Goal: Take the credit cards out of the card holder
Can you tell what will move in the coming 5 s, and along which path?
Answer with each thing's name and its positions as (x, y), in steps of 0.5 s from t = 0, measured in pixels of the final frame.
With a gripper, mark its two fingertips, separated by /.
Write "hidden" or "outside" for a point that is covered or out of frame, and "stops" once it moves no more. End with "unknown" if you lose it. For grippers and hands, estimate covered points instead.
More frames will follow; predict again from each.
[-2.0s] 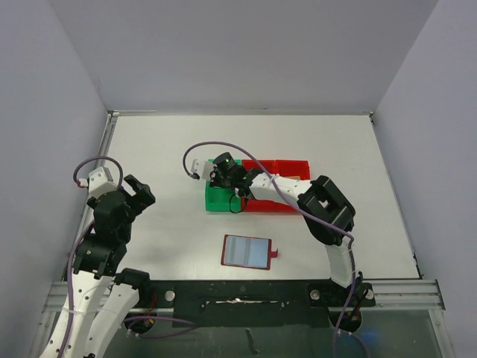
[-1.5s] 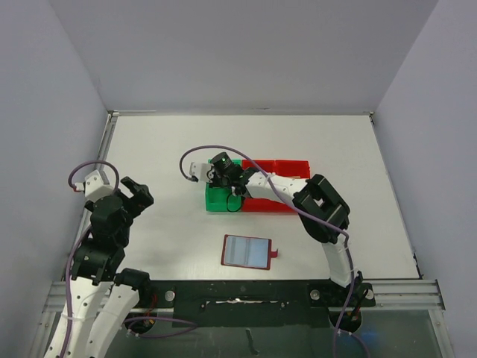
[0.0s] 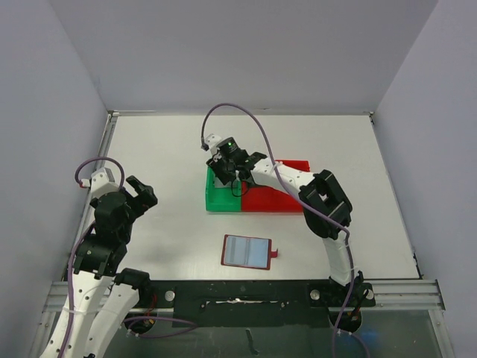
robot's left gripper: (129, 200)/(150, 187) (129, 200)/(150, 188) (129, 200)/(150, 188) (129, 200)/(150, 188) (129, 200)/(150, 188) (129, 200)/(150, 188) (129, 200)/(150, 188) (129, 200)/(150, 188) (130, 200)/(151, 188) (130, 201)/(152, 188) (171, 212)/(187, 204)
robot's right gripper: (219, 176)/(225, 171) (216, 182)/(221, 180) (218, 187)/(223, 187) (218, 188)/(224, 187) (218, 186)/(224, 186) (217, 185)/(224, 185) (215, 179)/(225, 179) (225, 203)/(242, 202) (232, 240)/(246, 240) (233, 245)/(244, 245) (237, 242)/(240, 242)

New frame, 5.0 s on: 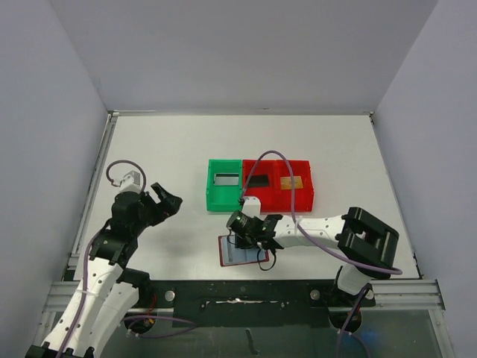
robot's left gripper: (164, 208)/(181, 199) (217, 238)/(233, 238) (226, 241)/(239, 241) (230, 242)/(241, 242) (231, 243)/(241, 243) (236, 245)/(245, 246) (255, 243)/(263, 244) (229, 228)/(240, 227) (192, 235)/(206, 230) (189, 238)/(203, 232) (193, 238)/(207, 234)
robot's right gripper: (237, 242)/(240, 242) (236, 240)/(238, 241) (237, 240)/(240, 241) (239, 239)/(242, 241) (242, 237)/(245, 238) (247, 238)/(250, 239) (268, 220)/(275, 225) (260, 225)/(268, 228) (225, 234)/(235, 233) (225, 241)/(236, 239) (231, 241)/(235, 240)

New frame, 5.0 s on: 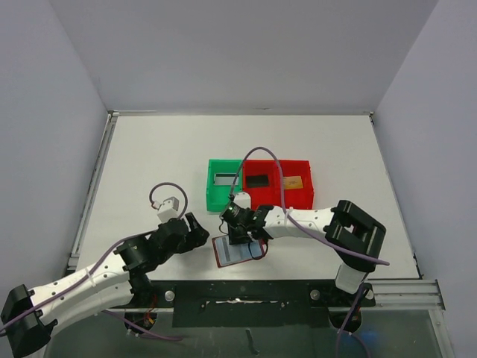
silver credit card: (229, 251) (228, 250) (227, 250) (227, 250) (228, 249) (234, 248) (243, 246) stops
robot's left gripper: (193, 238)/(208, 234) (215, 236)/(228, 233) (218, 239)/(230, 236) (222, 243)/(232, 240) (226, 243)/(234, 240) (228, 244)/(237, 242) (245, 239)/(254, 237) (233, 237)/(242, 234) (233, 242)/(241, 239) (235, 243)/(242, 241) (237, 245)/(238, 244)
robot's right gripper: (231, 241)/(235, 240) (235, 240)/(235, 240) (236, 240)/(236, 240) (236, 239)/(236, 239) (236, 239)/(236, 239) (235, 225)/(241, 227) (262, 224)/(269, 227) (255, 233)/(258, 234) (248, 242)/(250, 242) stops

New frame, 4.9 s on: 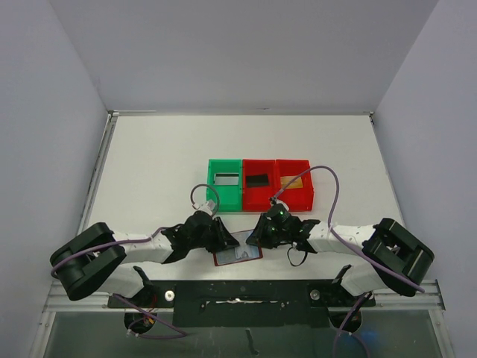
silver credit card: (244, 246) (243, 245) (241, 245) (240, 245) (238, 245) (235, 245) (234, 242) (232, 235) (229, 227) (229, 222) (232, 220)
robot's left gripper: (236, 244)/(239, 243) (239, 242)/(239, 242) (236, 243)/(236, 243) (236, 244)/(238, 243) (235, 244)/(235, 244) (232, 244)/(232, 244) (232, 240)/(232, 240) (229, 235)/(229, 235) (225, 222)/(225, 222) (226, 225)/(226, 225) (227, 220)/(227, 220)
robot's right gripper: (247, 242)/(249, 243) (247, 242)/(249, 243) (249, 242)/(251, 243) (244, 243)/(247, 243) (245, 241)/(248, 242) (241, 240)/(245, 241) (239, 229)/(248, 231) (246, 224)/(257, 225) (250, 219)/(262, 221) (244, 218)/(253, 220) (239, 218)/(242, 219)

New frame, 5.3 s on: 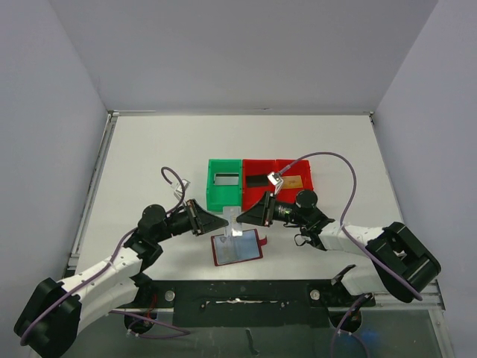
silver credit card: (233, 221) (233, 221) (236, 213) (239, 204) (234, 192) (222, 179) hidden hidden hidden hidden (227, 179)
robot's left gripper: (228, 221)/(228, 221) (228, 221)/(228, 221) (228, 221)/(228, 221) (203, 211)/(215, 206) (151, 200)/(167, 191) (138, 197)/(156, 188) stops
robot's right gripper: (237, 219)/(237, 219) (237, 218)/(237, 218) (236, 218)/(236, 218) (244, 204)/(244, 204) (240, 189)/(240, 189) (223, 178)/(223, 178) (223, 176)/(223, 176) (225, 176)/(226, 176) (228, 178)/(228, 174) (226, 182)/(228, 177) (224, 170)/(227, 165)

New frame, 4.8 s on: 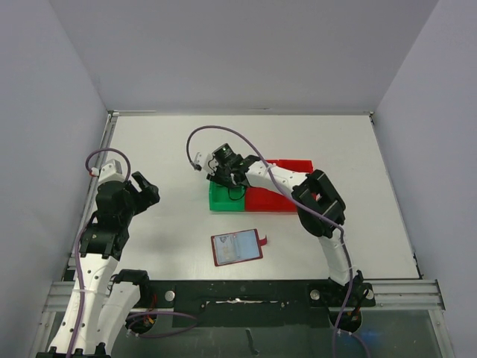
green and red bin row: (262, 186) (262, 186) (262, 186) (262, 186) (262, 186) (262, 186) (262, 185) (262, 184) (262, 184) (262, 178) (262, 173)
gold credit card: hidden hidden (294, 182) hidden hidden hidden hidden hidden hidden hidden (291, 166)
robot's right gripper: (225, 180)/(227, 175) (222, 160)/(229, 153) (241, 160)/(264, 152) (252, 169)/(273, 169) (233, 193)/(244, 192) (221, 184)/(228, 183) (221, 188)/(227, 187) (223, 185)/(228, 185) (223, 180)/(230, 180) (221, 178)/(231, 177) (220, 178)/(230, 177)

